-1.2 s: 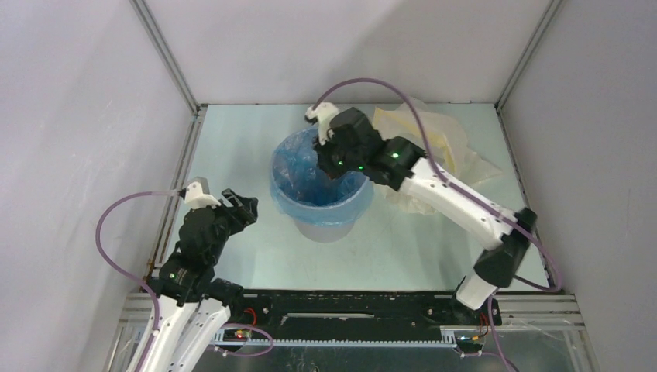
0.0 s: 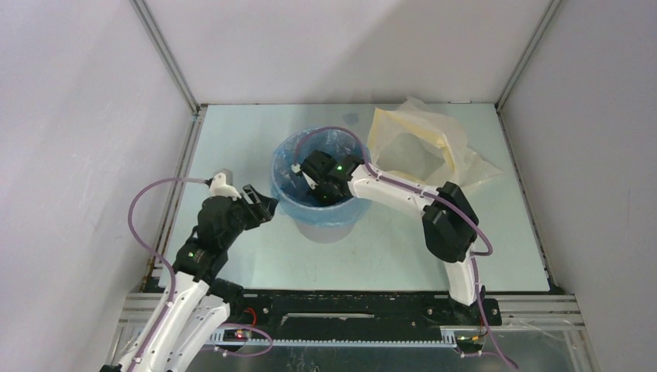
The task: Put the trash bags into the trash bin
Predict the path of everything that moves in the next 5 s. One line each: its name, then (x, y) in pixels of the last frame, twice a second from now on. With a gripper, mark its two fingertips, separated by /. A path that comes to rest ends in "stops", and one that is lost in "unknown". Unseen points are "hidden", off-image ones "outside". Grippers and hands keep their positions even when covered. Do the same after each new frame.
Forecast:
robot's right gripper: (334, 212)/(334, 212) (338, 221)/(338, 221) (340, 226)/(340, 226) (339, 226)/(339, 226) (340, 226)/(340, 226) (337, 218)/(337, 218) (332, 208)/(332, 208) (332, 214)/(332, 214) (337, 210)/(337, 210) (328, 213)/(328, 213) (333, 203)/(333, 203)

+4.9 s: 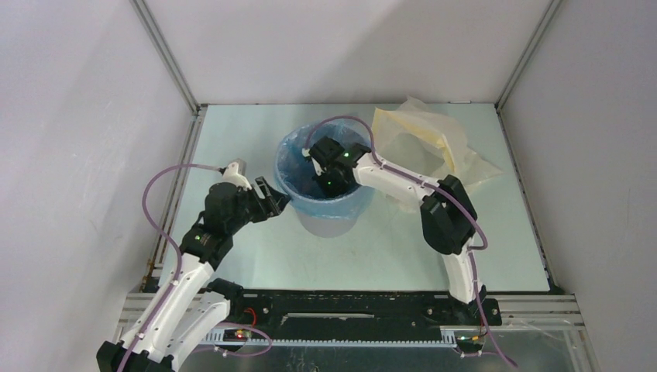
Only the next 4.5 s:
robot's left gripper: (270, 202)/(288, 197) (265, 204)/(284, 199) (251, 203)/(272, 198) (252, 212)/(275, 204) (244, 208)/(266, 197) (227, 197)/(252, 185) (205, 193)/(233, 182) (205, 189)/(232, 180) (211, 183)/(238, 176) (211, 183)/(238, 176)
robot's right gripper: (333, 205)/(333, 205) (330, 175)/(334, 173) (353, 178)/(381, 158) (388, 195)/(419, 184) (423, 177)/(456, 180) (434, 187)/(466, 190) (447, 186)/(478, 192) (437, 178)/(466, 181) stops

